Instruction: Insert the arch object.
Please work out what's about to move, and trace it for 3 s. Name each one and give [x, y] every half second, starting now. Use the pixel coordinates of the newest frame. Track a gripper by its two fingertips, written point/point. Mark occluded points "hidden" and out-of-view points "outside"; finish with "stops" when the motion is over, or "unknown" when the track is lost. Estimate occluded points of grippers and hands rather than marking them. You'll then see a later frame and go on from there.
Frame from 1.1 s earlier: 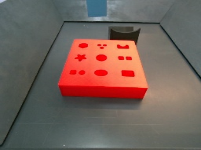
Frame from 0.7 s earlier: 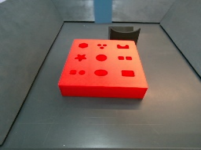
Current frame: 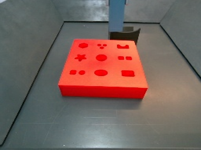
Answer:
blue arch block: [117, 12] [124, 19] [132, 26] [131, 29] [128, 32] [126, 34] [124, 35]
robot gripper: [107, 6]/[127, 5] [117, 15]/[133, 14] [125, 23]/[141, 22] [124, 27]/[139, 26] [121, 30]/[136, 29] [119, 32]/[134, 33] [117, 34]/[132, 34]

